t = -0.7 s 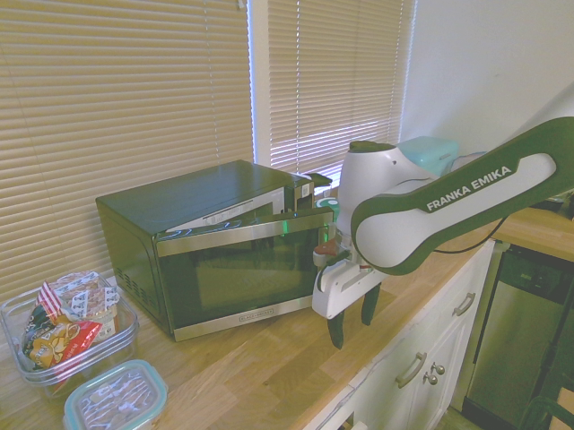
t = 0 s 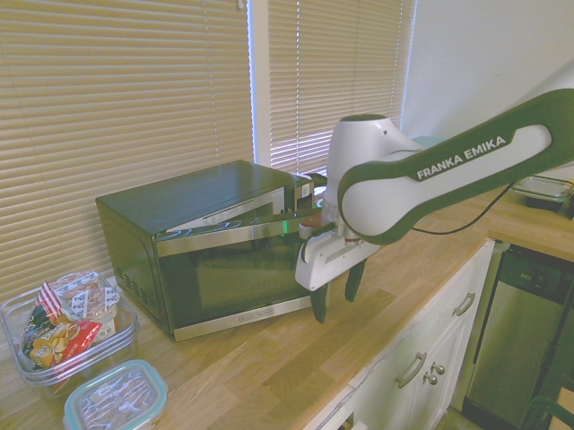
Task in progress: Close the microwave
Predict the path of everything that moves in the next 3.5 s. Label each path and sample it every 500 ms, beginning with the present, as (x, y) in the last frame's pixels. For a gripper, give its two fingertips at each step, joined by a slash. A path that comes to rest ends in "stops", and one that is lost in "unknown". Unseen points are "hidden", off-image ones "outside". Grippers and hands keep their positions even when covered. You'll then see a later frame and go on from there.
black microwave door: (248, 272) (248, 272) (248, 272) (241, 267) (234, 262) (229, 258) stops
white robot gripper with black fingers: (321, 322)/(350, 301) (298, 298)/(328, 280) (274, 274)/(307, 259) (266, 261)/(298, 247) (258, 248)/(289, 235) (257, 243)/(287, 232) (273, 256)/(302, 243) (289, 269)/(317, 255)

